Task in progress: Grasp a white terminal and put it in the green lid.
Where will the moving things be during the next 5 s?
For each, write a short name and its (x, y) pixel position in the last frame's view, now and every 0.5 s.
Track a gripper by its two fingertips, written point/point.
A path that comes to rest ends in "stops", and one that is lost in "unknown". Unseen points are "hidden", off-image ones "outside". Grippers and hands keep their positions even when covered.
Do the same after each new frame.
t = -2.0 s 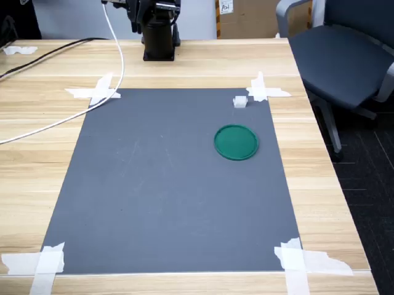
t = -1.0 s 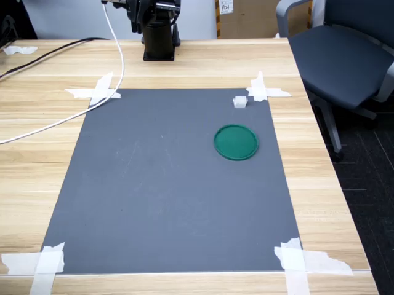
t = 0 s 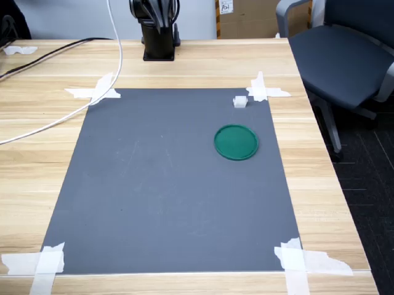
gripper: (169, 35)/(169, 35) (200, 29)/(200, 29) (207, 48)/(207, 49) (224, 53)/(217, 67) (233, 58)/(230, 73) (239, 66)/(239, 83) (241, 80)/(244, 98) (242, 89)/(245, 107) (241, 93)/(243, 110) (241, 97)/(243, 107) (243, 98)/(244, 101)

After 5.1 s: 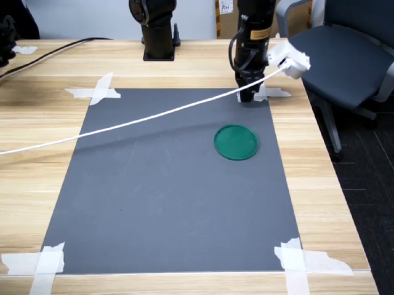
white terminal block: (244, 96) (263, 83) (262, 88) (238, 117) (241, 128) (239, 131) (237, 135) stops
gripper: (246, 96)/(246, 99) (271, 79)/(271, 83) (266, 90)/(265, 93) (242, 118)/(241, 122) (245, 127)/(244, 131) (242, 130)/(240, 134) (242, 126)/(236, 141) (276, 118)/(268, 138) (296, 72)/(294, 74) outside outside

